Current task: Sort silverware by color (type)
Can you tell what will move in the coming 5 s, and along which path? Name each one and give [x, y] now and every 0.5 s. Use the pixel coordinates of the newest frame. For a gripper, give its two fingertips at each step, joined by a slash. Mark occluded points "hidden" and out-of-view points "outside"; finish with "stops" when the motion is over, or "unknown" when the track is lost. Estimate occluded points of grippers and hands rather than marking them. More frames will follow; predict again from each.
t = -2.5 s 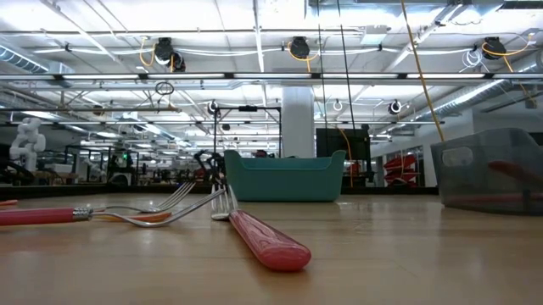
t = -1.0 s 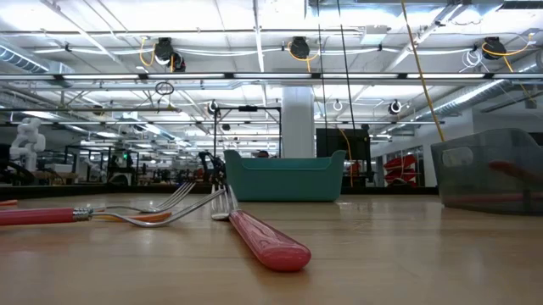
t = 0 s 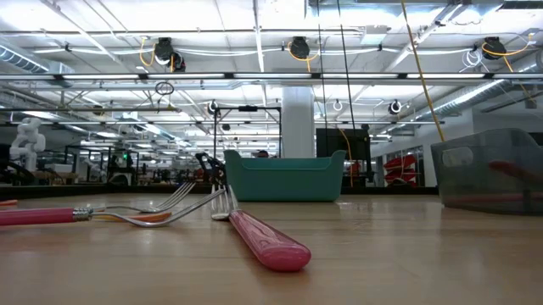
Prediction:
robot's left gripper: outside outside outside outside outside outside outside [224, 50]/[235, 50] [232, 64]/[242, 67] [261, 70]/[270, 72] [247, 75]/[264, 69]
robot's right gripper: outside outside outside outside outside outside [490, 64]/[448, 65] [460, 68]/[425, 70] outside outside outside

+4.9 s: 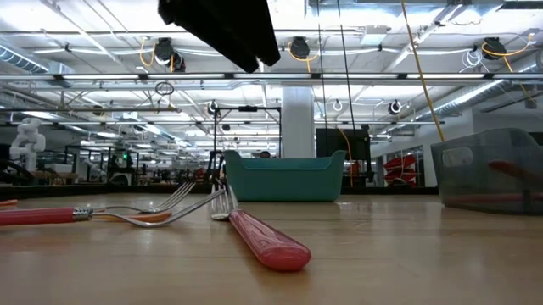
fork with pink-red handle: [256, 231] [256, 231] [256, 231] [256, 231] [256, 231] [256, 231] [256, 231] [256, 231] [256, 231] [268, 232] [353, 215]
robot's left gripper: [257, 71]/[276, 64] [180, 87]/[180, 90] [22, 100]/outside [37, 91]/outside [215, 85]/[210, 86] [252, 80]/[251, 84] [267, 81]/[258, 84] [268, 151]/[245, 181] [276, 177]/[236, 210] [272, 231]/[247, 252] [360, 213]/[359, 216]

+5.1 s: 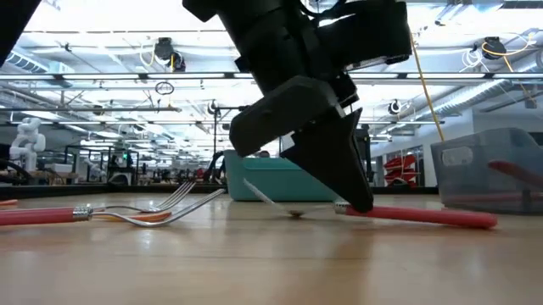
fork with pink-red handle: [373, 210] [373, 212] [373, 212] [377, 212] [381, 212] [418, 191] [434, 200] [434, 211] [428, 211] stops
robot's left gripper: [365, 207]/[365, 209] [372, 169]/[373, 171] [337, 171]/[346, 180] [331, 211]/[333, 225] [342, 230]/[343, 232] [353, 215]/[354, 216] [366, 188]/[366, 188] [346, 184]/[347, 185] [330, 177]/[335, 190] [334, 163]/[335, 177] [327, 163]/[308, 178]

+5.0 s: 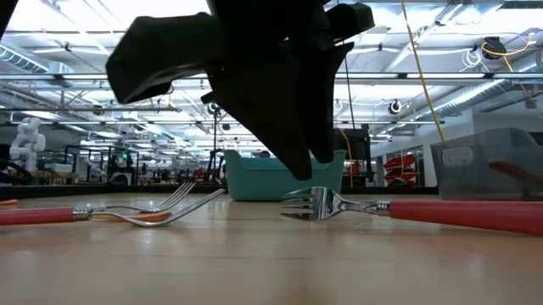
fork with pink-red handle: [424, 211] [424, 211] [424, 211] [399, 204] [390, 131] [390, 17] [373, 0] [377, 1] [386, 4] stops
robot's left gripper: [327, 163]/[308, 178] [332, 168]/[325, 178] [320, 194]/[315, 200] [315, 219]/[310, 224] [320, 179]/[320, 180] [322, 31]/[322, 31] [321, 20]/[321, 20] [323, 33]/[323, 33] [324, 38]/[324, 38] stops
robot's right gripper: outside outside outside outside outside outside outside outside outside/[444, 12] outside/[437, 18] outside/[450, 34]

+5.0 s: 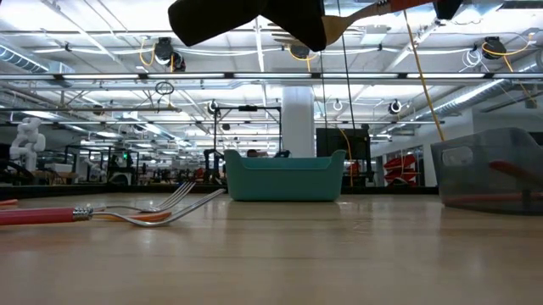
fork with pink-red handle: [388, 7] [389, 8] [390, 9] [410, 11] [429, 28] [445, 37] [466, 26] [507, 86] [521, 136] [522, 142] [523, 168]
robot's left gripper: [324, 41]/[324, 41] [325, 40]/[325, 41] [324, 42]/[324, 42] [340, 24]/[340, 40] [343, 18]/[350, 40] outside/[360, 3] outside outside outside outside outside
robot's right gripper: outside/[450, 34] outside/[459, 24] outside/[480, 11] [502, 8]/[495, 16] [498, 25]/[495, 27] [513, 43]/[511, 44] [538, 15]/[535, 17] outside outside outside outside

